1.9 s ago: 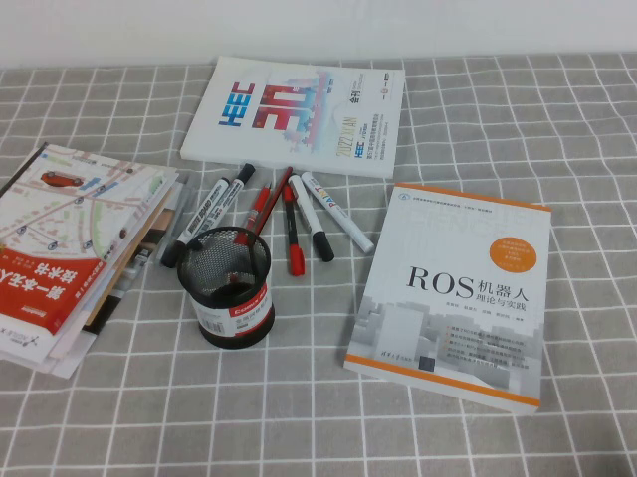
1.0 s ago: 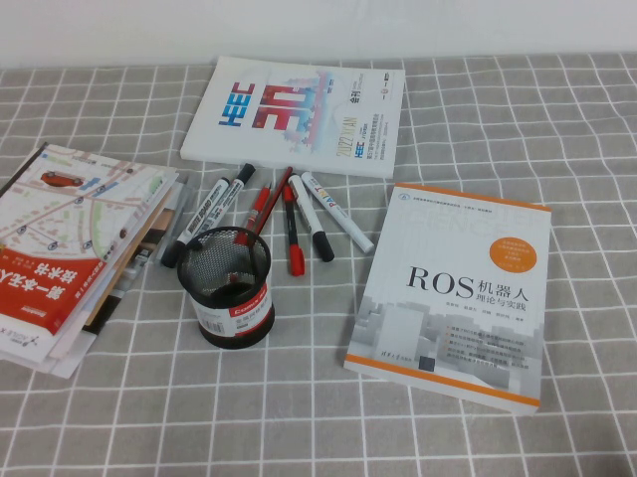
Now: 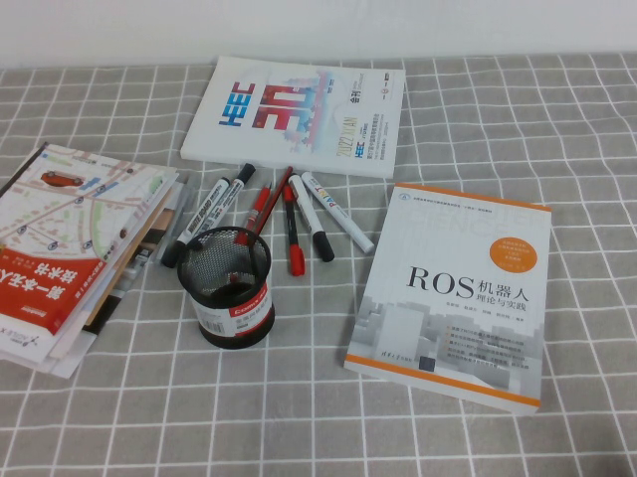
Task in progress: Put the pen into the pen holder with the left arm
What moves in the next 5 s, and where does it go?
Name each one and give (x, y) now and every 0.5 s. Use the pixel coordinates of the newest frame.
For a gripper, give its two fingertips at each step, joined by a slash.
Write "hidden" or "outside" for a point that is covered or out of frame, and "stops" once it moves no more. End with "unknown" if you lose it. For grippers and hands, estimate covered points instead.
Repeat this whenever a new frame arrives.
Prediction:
robot's left gripper: outside outside (22, 237)/(22, 237) (152, 176)/(152, 176) (173, 184)/(173, 184) (173, 199)/(193, 204) (175, 216)/(194, 222) (173, 216)/(193, 222) (164, 214)/(183, 221) (174, 192)/(194, 197) (172, 196)/(191, 202)

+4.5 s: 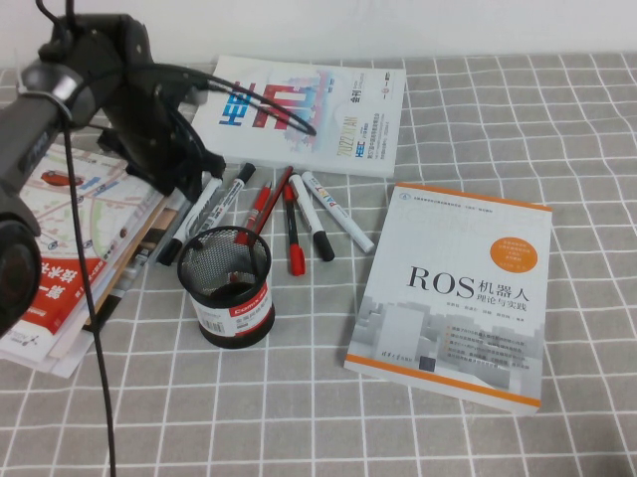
grey translucent pen: (171, 228) (171, 228) (171, 228) (170, 221) (166, 205) (162, 189) (138, 83) (122, 119) (120, 152) (172, 174) (211, 199)
robot's left gripper: (174, 192)/(194, 197) (172, 196)/(191, 202) (170, 198)/(189, 204) (181, 206)/(192, 210) (184, 213)/(194, 216) (182, 176)/(186, 178) (145, 63)/(150, 64) (63, 89)/(69, 89) (129, 115)/(136, 116) (199, 119)/(205, 121) (203, 166)/(209, 168)

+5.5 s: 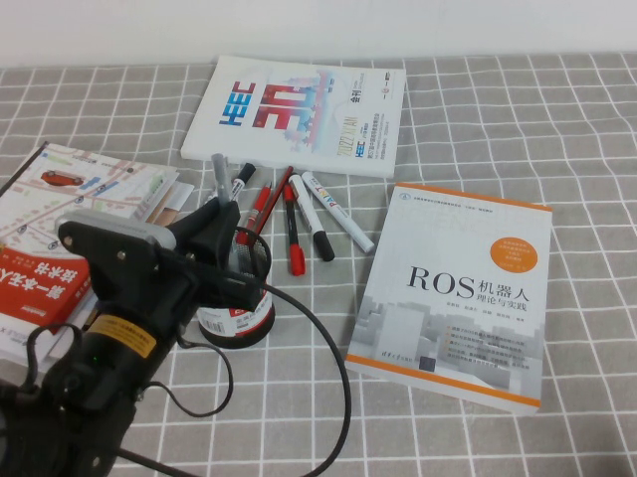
grey translucent pen: (230, 228) (232, 232) (239, 254) (238, 254) (232, 253) stops
robot's left gripper: (224, 209)/(229, 210) (225, 214)/(231, 215) (217, 211)/(239, 217) (184, 182)/(185, 182) (65, 282)/(65, 283) (68, 347)/(68, 347) outside outside outside stops

